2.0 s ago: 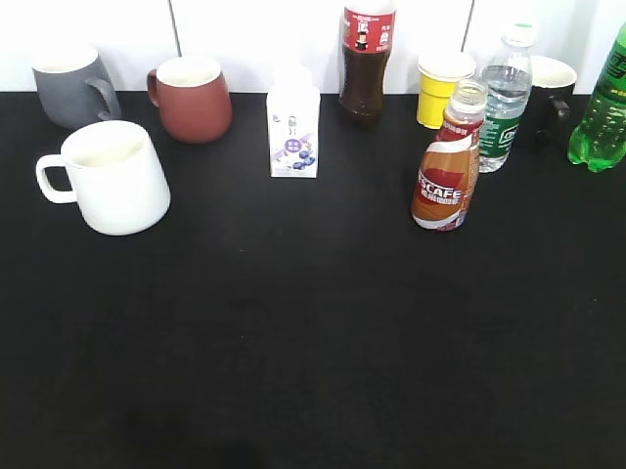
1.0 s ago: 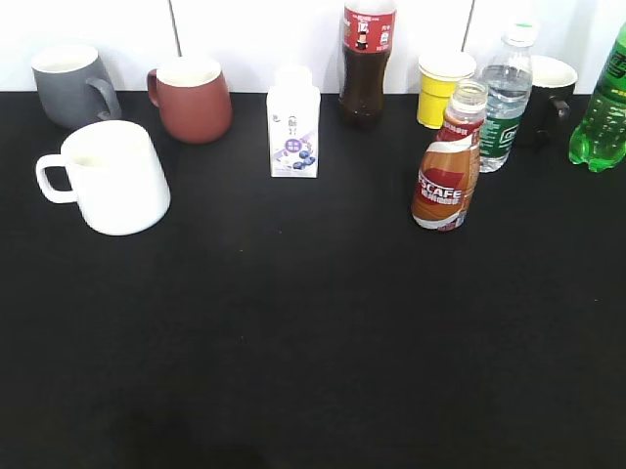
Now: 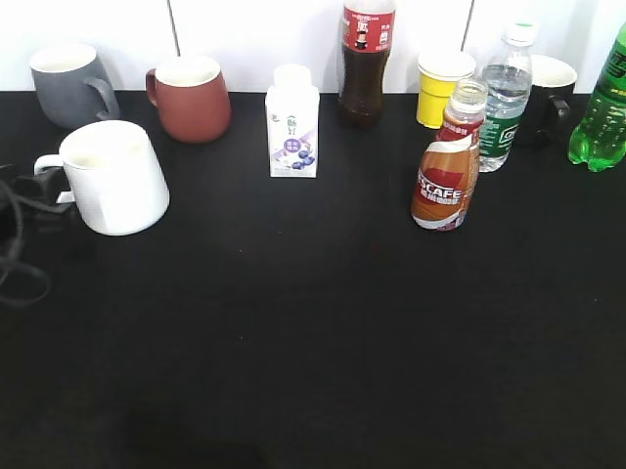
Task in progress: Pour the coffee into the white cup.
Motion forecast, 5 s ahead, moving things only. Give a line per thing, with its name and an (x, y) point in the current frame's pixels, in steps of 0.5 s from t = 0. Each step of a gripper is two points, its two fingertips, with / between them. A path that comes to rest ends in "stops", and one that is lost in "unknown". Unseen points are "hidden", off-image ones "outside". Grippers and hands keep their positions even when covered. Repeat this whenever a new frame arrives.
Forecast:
white mug: (111, 178) (111, 176) (124, 130) (181, 156) (181, 159) (180, 161) (180, 161) (200, 169) (315, 195) (405, 184) (411, 187)
Nescafe coffee bottle: (449, 160) (449, 160) (449, 160) (449, 160) (449, 160) (449, 160) (449, 156) (455, 138) (485, 66) (527, 18) (530, 25)
robot's left gripper: (14, 178)/(53, 178) (32, 174)/(68, 174) (74, 115)/(78, 115) (156, 107)/(159, 109) (155, 113)/(158, 114) (154, 115)/(158, 117) (154, 114)/(157, 116) (157, 116)/(160, 118) (291, 124)/(294, 127) (375, 115)/(378, 117) (382, 119)/(385, 122)
robot's right gripper: outside outside outside outside (600, 172)/outside (487, 212)/(536, 197) (420, 192)/(458, 171) (411, 179)/(442, 164) (430, 112)/(465, 83) (484, 57)/outside (481, 48)/outside

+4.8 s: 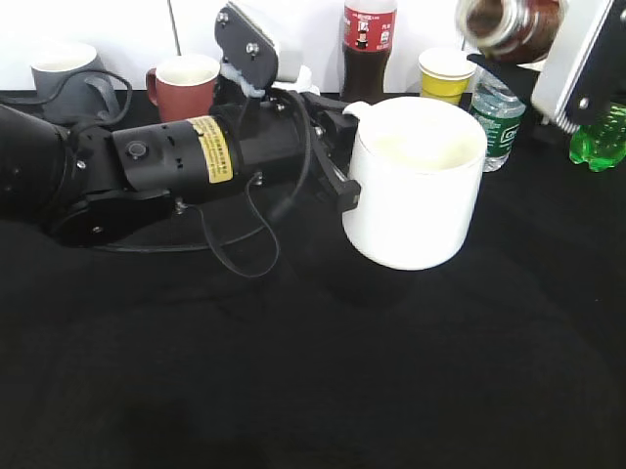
white mug: (409, 182) (413, 192) (416, 199) (417, 204) (418, 209) (322, 193) (196, 171) (167, 165) (172, 163) stops
Nescafe coffee bottle: (533, 23) (526, 26) (522, 28) (519, 30) (517, 32) (521, 21) (528, 6) (528, 5) (528, 3) (495, 70) (460, 143)
robot's left gripper: (380, 120)/(383, 123) (387, 120)/(390, 123) (397, 127)/(400, 130) (402, 130)/(405, 133) (403, 132)/(406, 135) (392, 106)/(396, 109) (174, 116)/(178, 118) (126, 136)/(130, 137) (106, 146)/(131, 150) (52, 129)/(81, 136) (51, 123)/(80, 130)
robot's right gripper: (479, 48)/outside (482, 48)/outside (484, 48)/outside (486, 48)/outside (488, 45)/outside (478, 45)/outside (475, 34)/(519, 2) (475, 34)/(519, 2) (475, 34)/(519, 2) (438, 127)/(473, 106) (418, 179)/(449, 163)

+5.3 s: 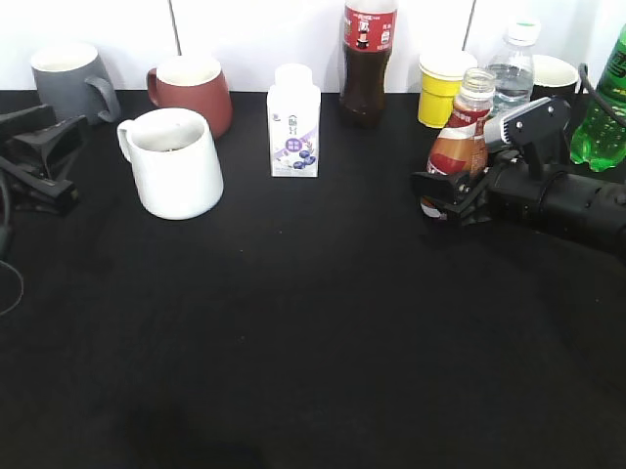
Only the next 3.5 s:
Nescafe coffee bottle: (458, 149) (461, 149) (464, 149) (467, 147) (470, 146) stops
robot's left gripper: (50, 119)/(79, 126) (57, 120)/(86, 129) (58, 121)/(86, 129) (40, 156)/(70, 165) (32, 225)/(63, 231) outside outside outside
robot's right gripper: (419, 182)/(451, 166) (422, 183)/(453, 164) (431, 195)/(470, 174) (464, 196)/(507, 175) (574, 177)/outside outside outside outside

